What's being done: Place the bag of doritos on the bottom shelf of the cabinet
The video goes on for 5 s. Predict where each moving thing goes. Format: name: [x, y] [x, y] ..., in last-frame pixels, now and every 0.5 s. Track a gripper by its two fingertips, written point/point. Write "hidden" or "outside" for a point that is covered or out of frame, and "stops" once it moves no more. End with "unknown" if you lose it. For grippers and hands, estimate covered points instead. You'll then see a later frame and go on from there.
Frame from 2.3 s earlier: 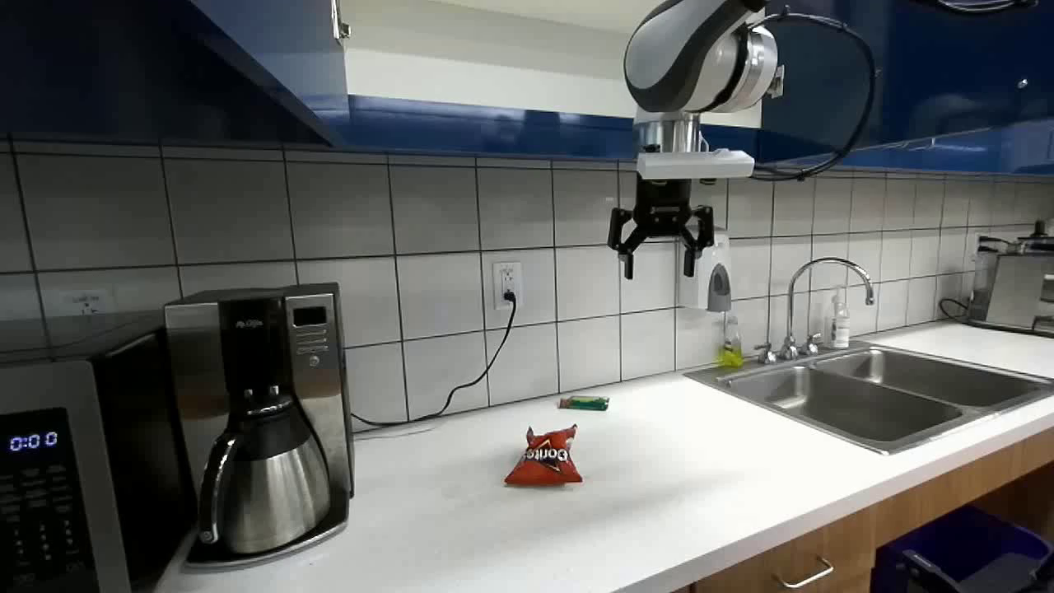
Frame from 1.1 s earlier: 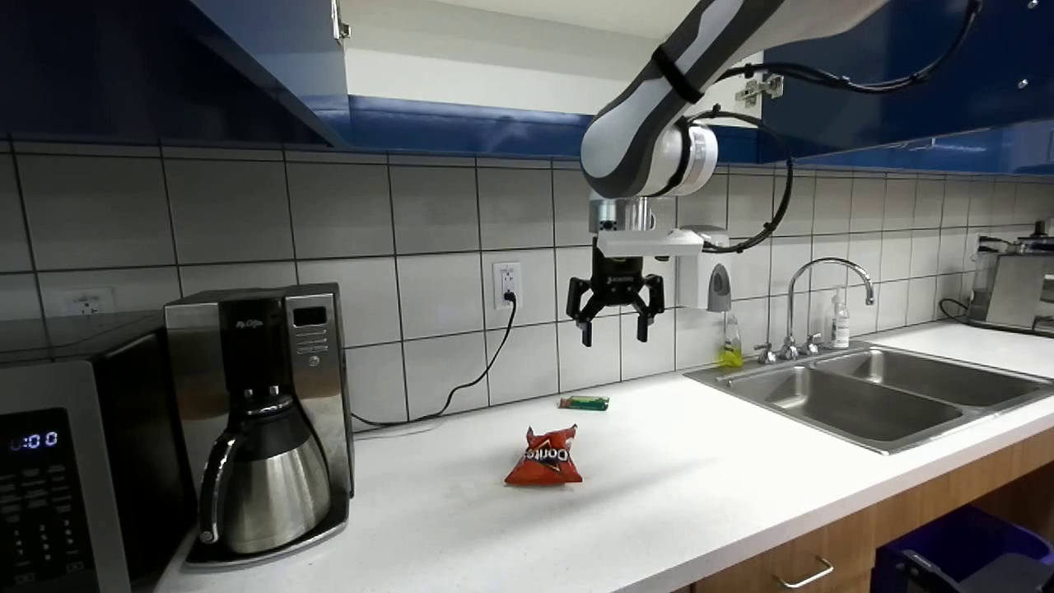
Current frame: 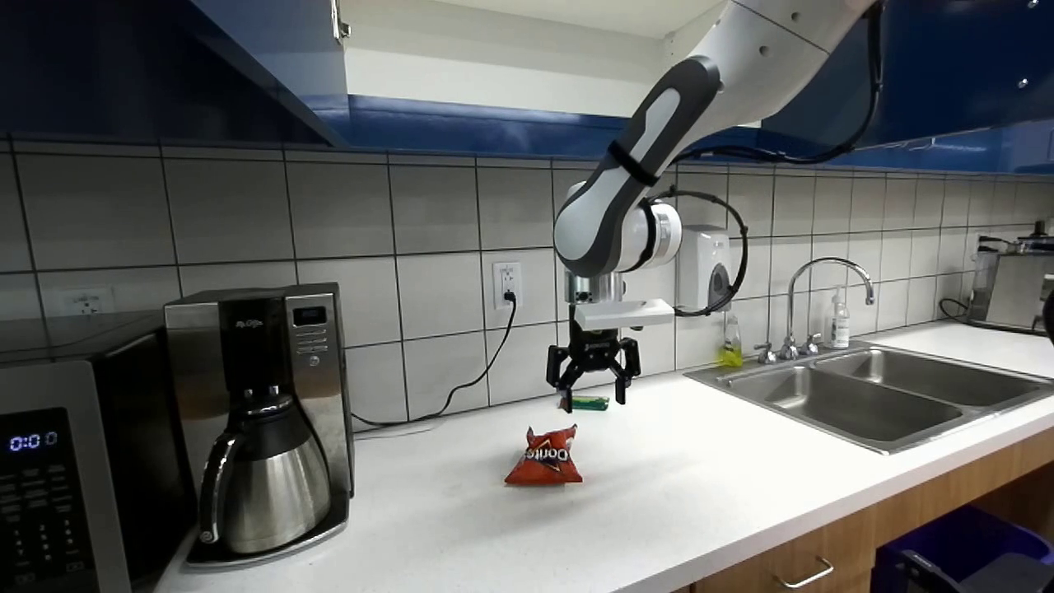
red Doritos bag: [545, 458] [545, 458] [545, 458] [545, 458] [545, 458] [546, 459] [549, 457] [551, 451] [551, 441] [550, 426] [550, 411]
gripper: [618, 402]/[571, 411] [604, 413]/[560, 424] [587, 423]/[545, 434] [583, 431]/[542, 443] [582, 434]/[541, 445] [578, 437]/[540, 448] [566, 446]/[550, 450] [558, 448]/[557, 449] [560, 443]/[559, 443] [555, 418]/[554, 419] [554, 403]/[554, 403]

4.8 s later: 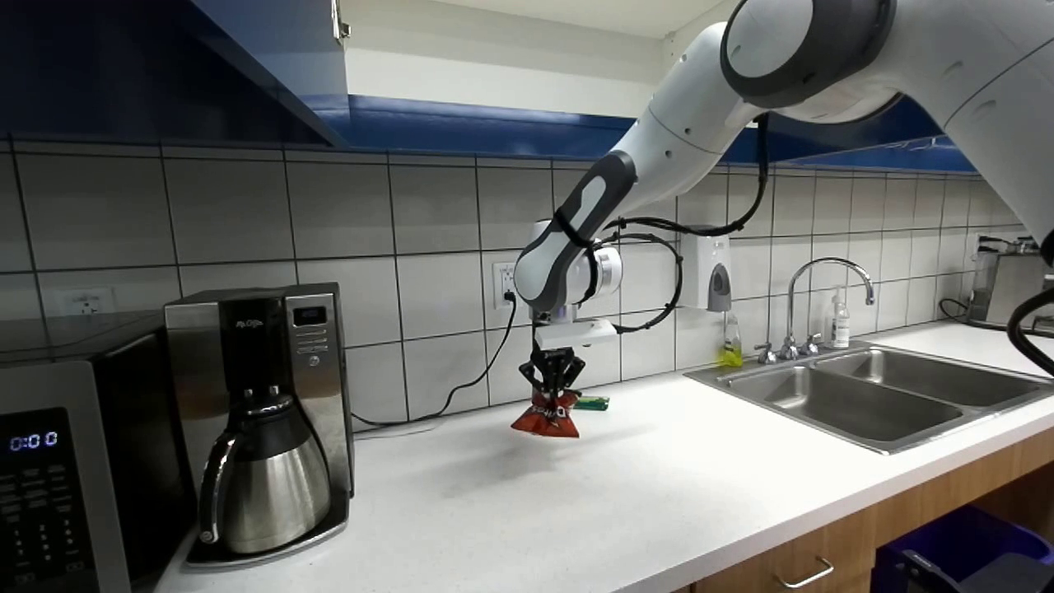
red Doritos bag: [548, 413] [553, 407] [567, 412] [593, 403] [614, 367] [620, 311] [606, 250] [595, 185] [586, 134] [576, 93] [568, 63]
gripper: [553, 408]/[553, 408] [559, 400]/[558, 401] [570, 404]/[569, 404] [596, 393]/[595, 393] [621, 359]/[620, 359] [627, 303]/[626, 303] [612, 240]/[611, 240] [602, 173]/[600, 173] [592, 121]/[591, 121] [583, 81]/[582, 81] [574, 51]/[573, 51]

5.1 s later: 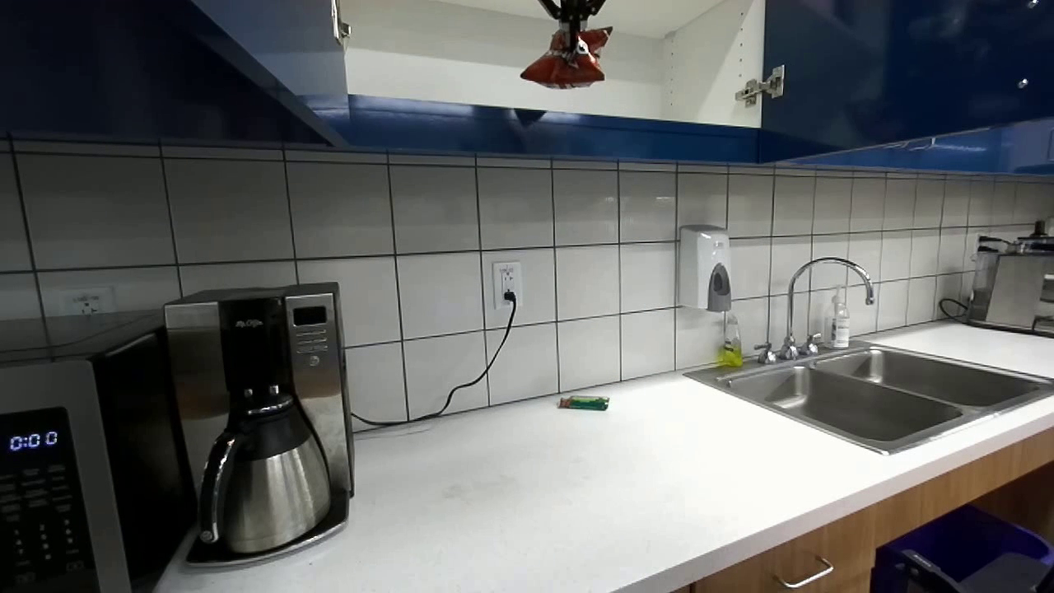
red Doritos bag: [567, 59] [562, 73] [559, 86] [568, 99] [576, 107] stops
gripper: [573, 50]/[572, 50] [567, 65]/[567, 65] [563, 80]/[562, 80] [572, 96]/[571, 96] [583, 104]/[569, 108] [595, 96]/[557, 106] [594, 79]/[551, 89] [593, 56]/[548, 65] [604, 39]/[555, 50] [632, 31]/[578, 46] [650, 70]/[593, 86]

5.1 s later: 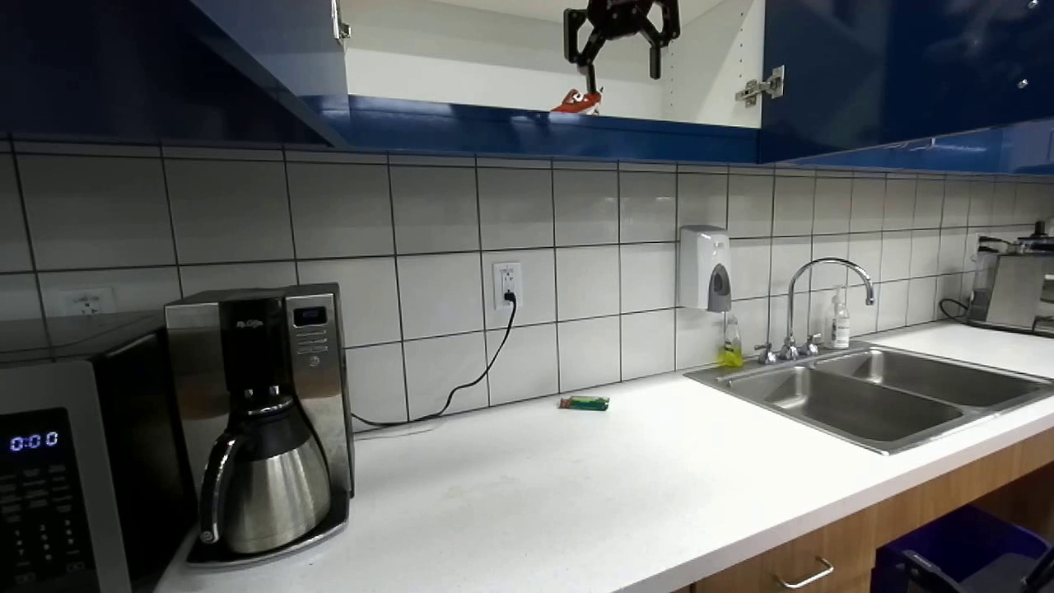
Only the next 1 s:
gripper: [652, 78]/[595, 93] [657, 132]/[599, 146] [673, 180]/[612, 193]

